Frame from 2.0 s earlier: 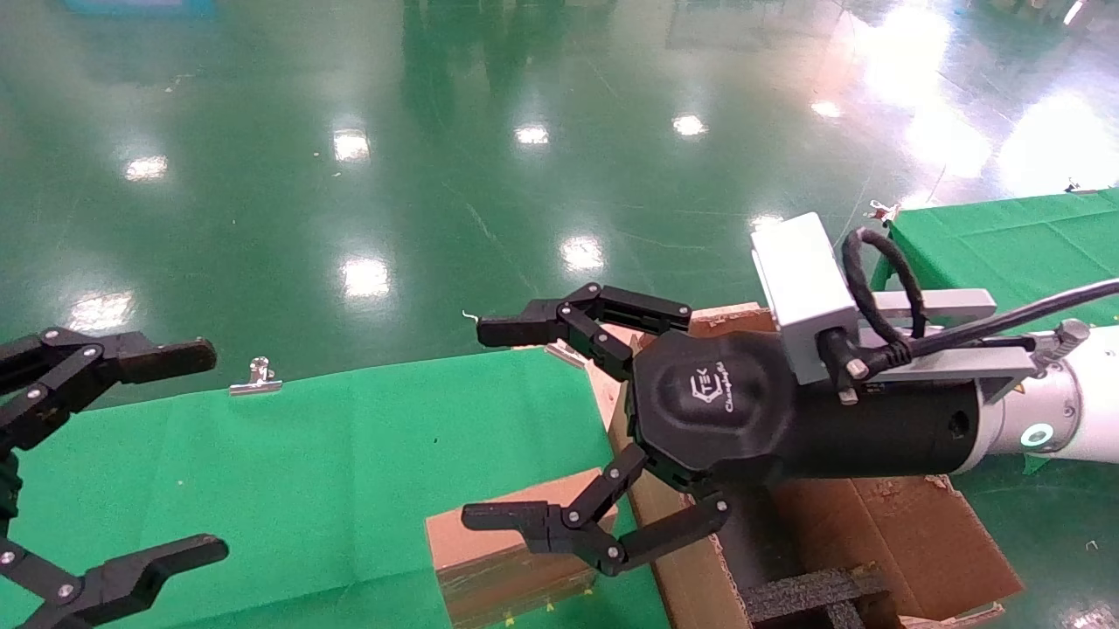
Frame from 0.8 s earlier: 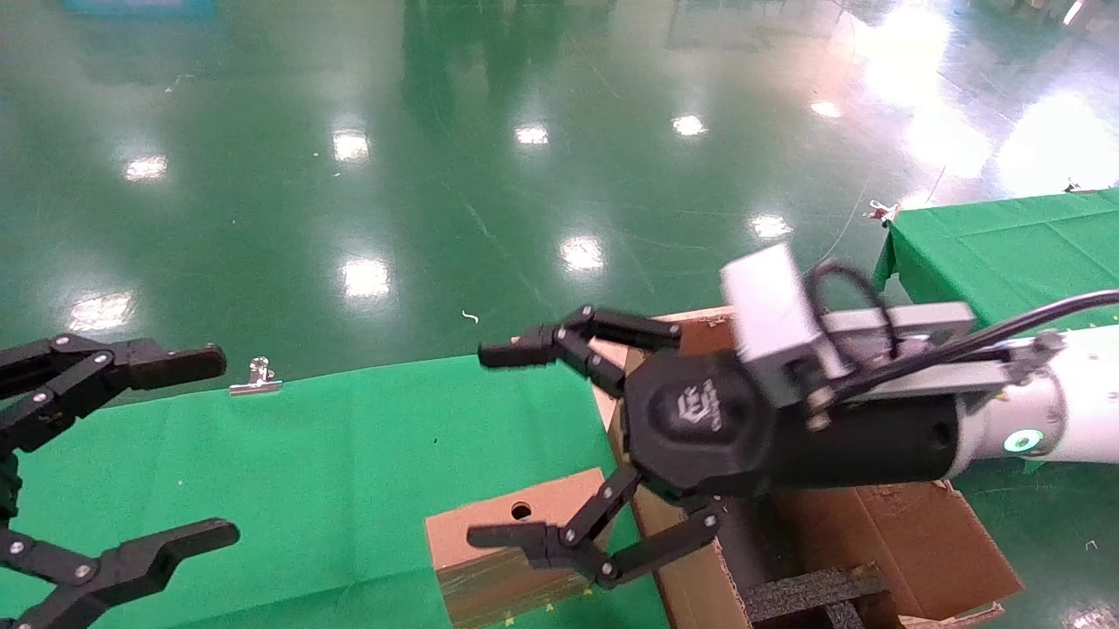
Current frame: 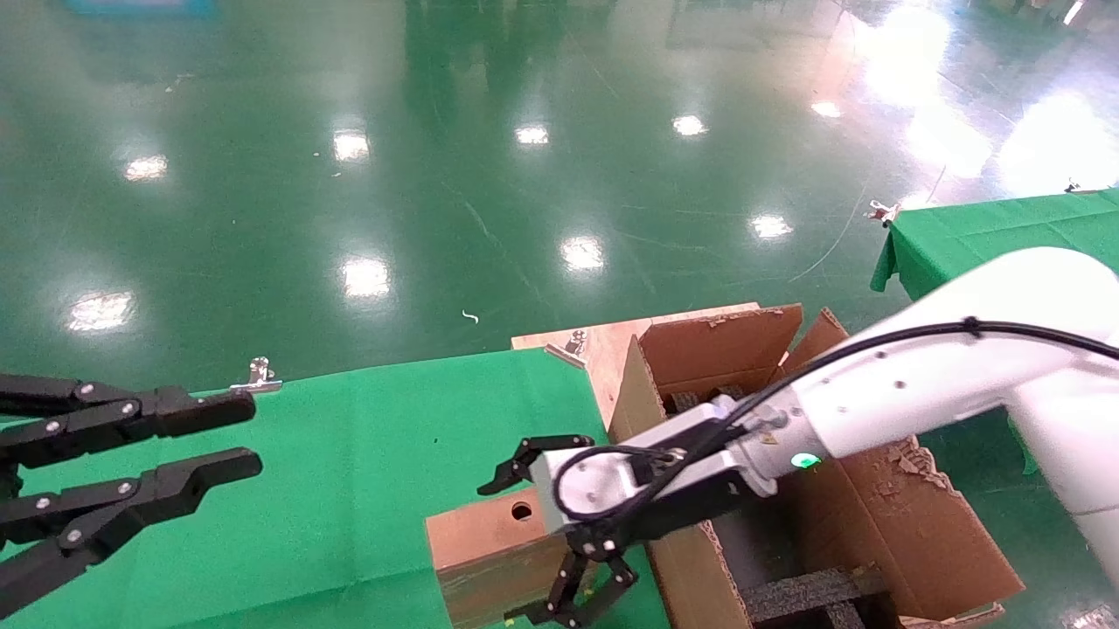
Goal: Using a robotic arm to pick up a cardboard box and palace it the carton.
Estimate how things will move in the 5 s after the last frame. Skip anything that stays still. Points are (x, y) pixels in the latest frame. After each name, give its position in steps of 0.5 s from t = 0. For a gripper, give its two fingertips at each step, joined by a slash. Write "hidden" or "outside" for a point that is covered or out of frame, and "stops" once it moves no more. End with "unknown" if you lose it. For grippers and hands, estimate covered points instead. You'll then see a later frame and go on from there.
small brown cardboard box: (521, 554) (521, 554) (521, 554) (521, 555) (521, 540) (532, 438) (543, 336) (667, 298) (795, 317) (814, 358) (843, 391)
robot's left gripper: (115, 506)/(112, 442) (119, 480)/(119, 463) (119, 479)/(119, 464) (115, 504)/(112, 442) (92, 554)/(88, 410) (71, 581)/(69, 397) stops
robot's right gripper: (514, 603)/(491, 505) (542, 573)/(510, 491) (556, 573)/(519, 495) (548, 570)/(517, 502) (536, 558)/(517, 517) (512, 449)/(502, 424) (532, 296)/(525, 270) (682, 268)/(678, 245) (822, 324)/(820, 304) (832, 349)/(831, 330) (845, 373)/(852, 360)

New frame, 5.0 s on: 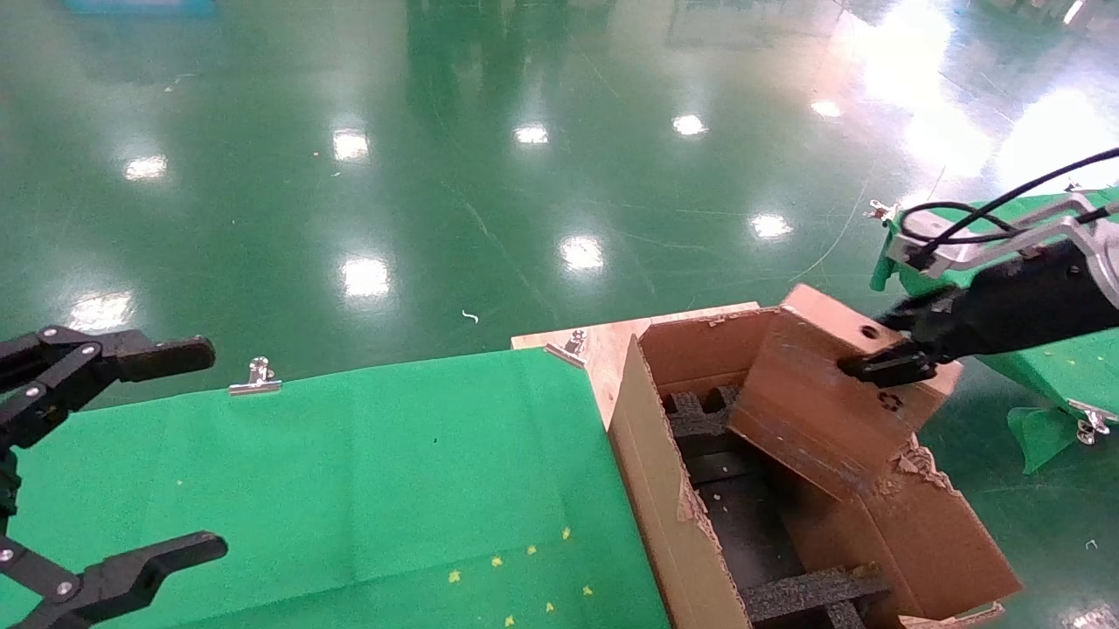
small brown cardboard box: (843, 391) (847, 467) (853, 451) (860, 432) (862, 431) (852, 450) (846, 451) (865, 435) (848, 465) (840, 476) (842, 490)
robot's right gripper: (845, 373)/(852, 360) (853, 416)/(864, 409) (868, 401)/(880, 394) (873, 392)/(885, 386) (873, 395)/(886, 388) (855, 420)/(866, 414) (854, 415)/(865, 410) (868, 406)/(879, 400) (842, 431)/(853, 425) (831, 459)/(841, 454) (836, 485)/(846, 480)

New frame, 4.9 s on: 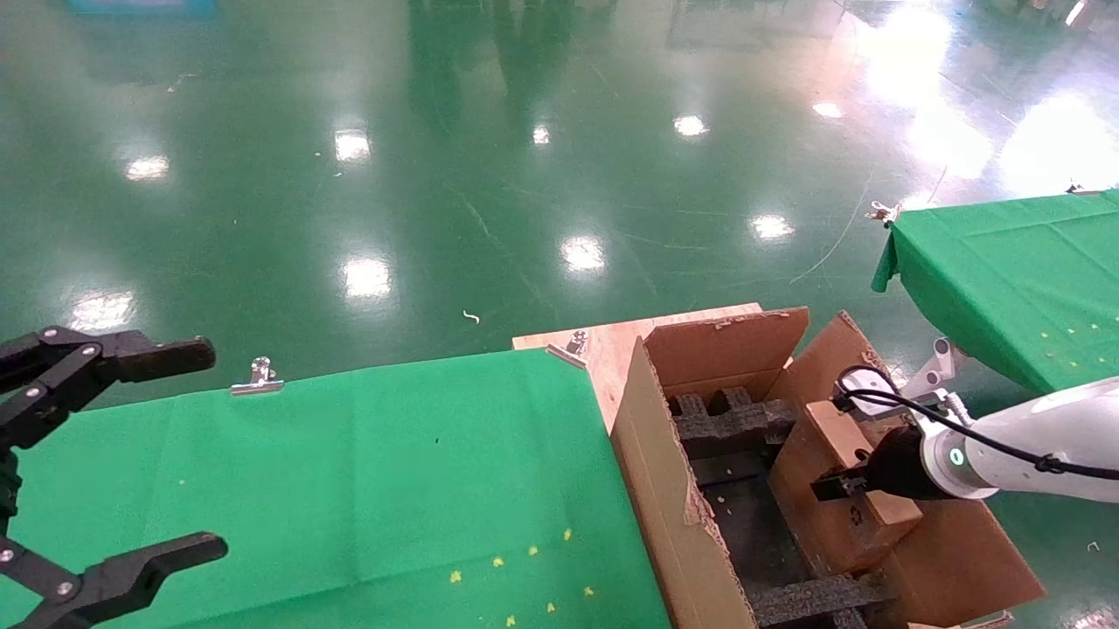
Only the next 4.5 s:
small brown cardboard box: (843, 487) (837, 498) (832, 500) (827, 503) (822, 506) (815, 509) (808, 512) stops
robot's right gripper: (836, 482)/(846, 477) (829, 491)/(838, 487) (825, 494)/(833, 489) (821, 490)/(836, 481) (807, 468)/(841, 450) (740, 362)/(789, 346) (640, 271)/(690, 278) (592, 290)/(639, 289) (528, 339)/(568, 311) (488, 391)/(517, 325)

